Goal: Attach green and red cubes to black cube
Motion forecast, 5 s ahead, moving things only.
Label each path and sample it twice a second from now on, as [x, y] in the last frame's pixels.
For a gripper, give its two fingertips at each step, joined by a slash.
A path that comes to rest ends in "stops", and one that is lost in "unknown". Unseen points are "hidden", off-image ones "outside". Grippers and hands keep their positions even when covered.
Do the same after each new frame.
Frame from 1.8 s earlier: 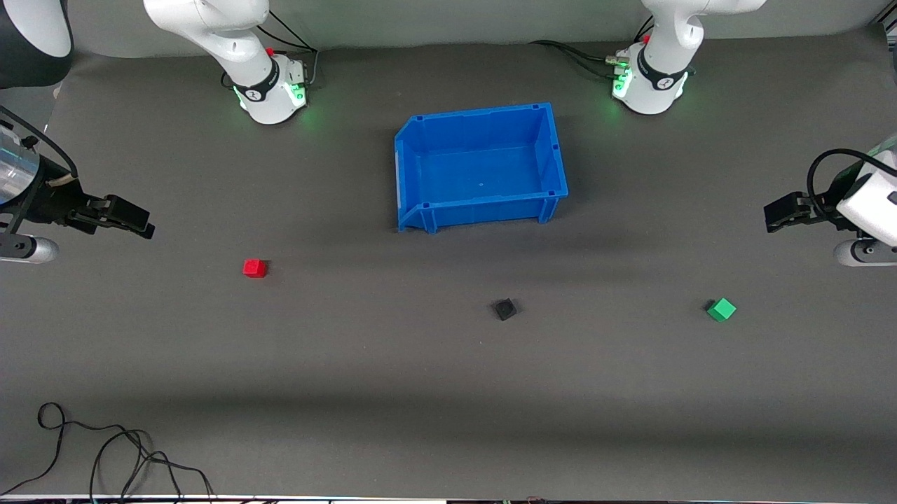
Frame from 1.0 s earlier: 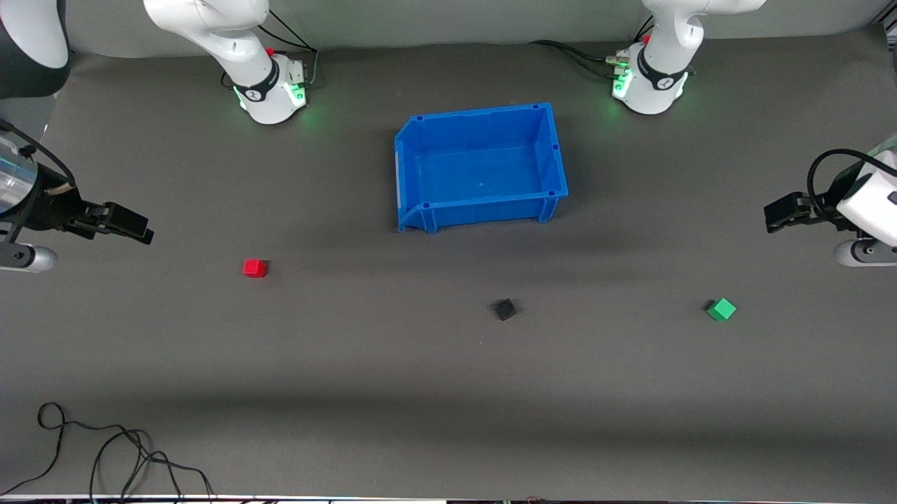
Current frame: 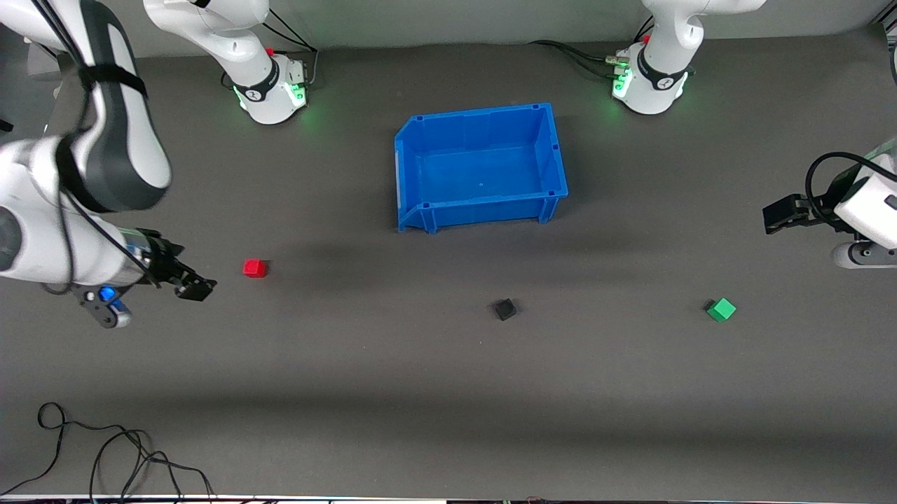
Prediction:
red cube: [255, 267] [255, 267] [255, 267] [255, 267] [255, 267] [252, 266] [254, 274] [281, 303] [341, 322] [384, 329] [412, 332]
robot's left gripper: [768, 228]/[832, 227] [774, 232]/[837, 230] [790, 237]/[853, 233] [796, 241]/[857, 235] [789, 247]/[848, 241] [791, 256]/[845, 242] [776, 275]/[821, 256] [771, 303]/[800, 271] [743, 321]/[766, 291] [730, 335]/[749, 305] [718, 332]/[738, 302]
robot's right gripper: [183, 252]/[212, 285] [212, 264]/[226, 299] [242, 260]/[246, 294] [243, 254]/[246, 289] [250, 251]/[253, 285] [252, 259]/[254, 278] [249, 265]/[251, 280] [282, 294]/[283, 311] [346, 313]/[347, 330] [396, 323]/[398, 339] [421, 331]/[422, 348]

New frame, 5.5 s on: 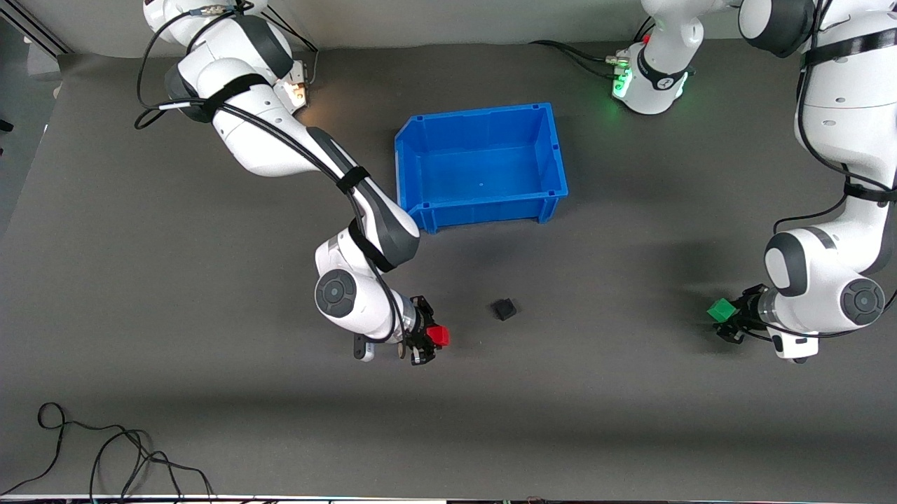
red cube: [437, 336] [442, 335] [458, 333] [472, 324] [485, 315] stops
green cube: [722, 309] [719, 315] [702, 325] [646, 320] [590, 313] [566, 308] [546, 309] [533, 308] [527, 307] stops
robot's left gripper: [716, 327]/[729, 308] [717, 326]/[724, 314] [706, 339]/[709, 323] [649, 335]/[648, 319] [595, 322]/[592, 306] [571, 315]/[567, 300] [551, 316]/[546, 302] [538, 312]/[533, 298] [532, 314]/[527, 300] [531, 324]/[519, 289] [547, 337]/[534, 300]
robot's right gripper: [438, 331]/[438, 347] [444, 330]/[444, 347] [459, 330]/[459, 346] [484, 314]/[485, 329] stops

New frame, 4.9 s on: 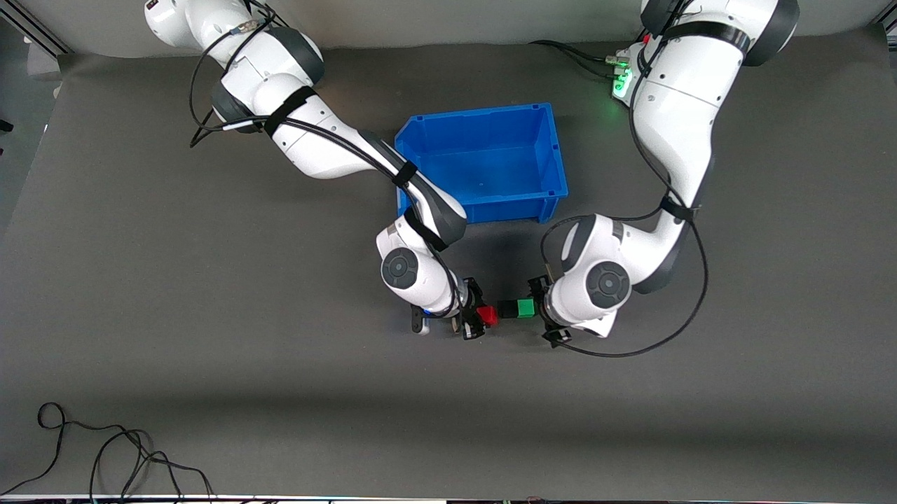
robot's left gripper: [544, 334]/[530, 298] [586, 365]/[569, 325] [625, 377]/[612, 334] [702, 369]/[707, 322] [762, 303]/[797, 263] [809, 250]/[858, 214] [755, 243]/[812, 223] [772, 235]/[835, 231] [783, 230]/[851, 232] [769, 218]/[834, 221] [768, 219]/[834, 222]
robot's right gripper: [487, 311]/[487, 326] [490, 306]/[491, 323] [487, 303]/[489, 340] [443, 303]/[448, 344] [388, 281]/[399, 326] [329, 261]/[352, 301] [240, 247]/[276, 275] [157, 227]/[201, 242] [132, 213]/[180, 222] [126, 207]/[175, 216] [125, 209]/[175, 216]

